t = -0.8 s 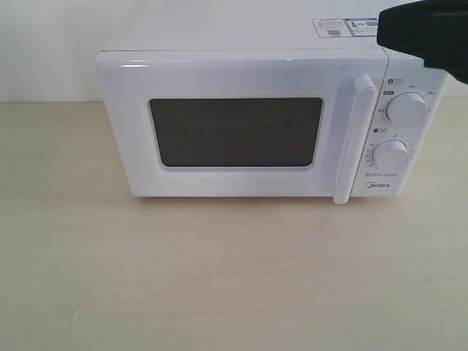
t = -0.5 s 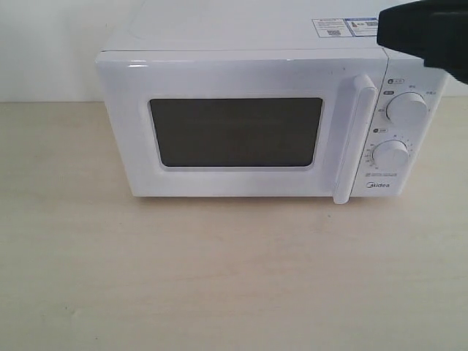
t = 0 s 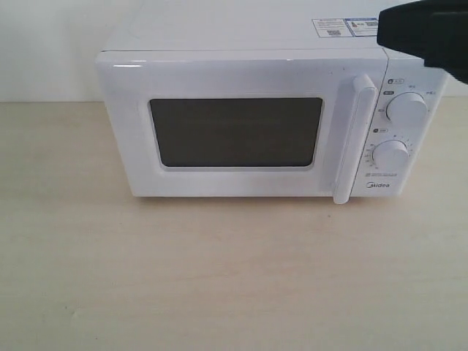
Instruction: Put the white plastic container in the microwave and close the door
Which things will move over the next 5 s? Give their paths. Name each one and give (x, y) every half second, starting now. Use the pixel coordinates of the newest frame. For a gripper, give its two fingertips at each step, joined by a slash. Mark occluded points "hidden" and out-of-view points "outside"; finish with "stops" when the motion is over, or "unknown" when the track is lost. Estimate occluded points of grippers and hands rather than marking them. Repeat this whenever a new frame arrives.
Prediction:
robot's right gripper: (379, 25)/(379, 24) (379, 25)/(379, 24) (379, 24)/(380, 24) (380, 23)/(380, 23) (380, 23)/(380, 23) (380, 22)/(380, 22) outside outside outside outside outside

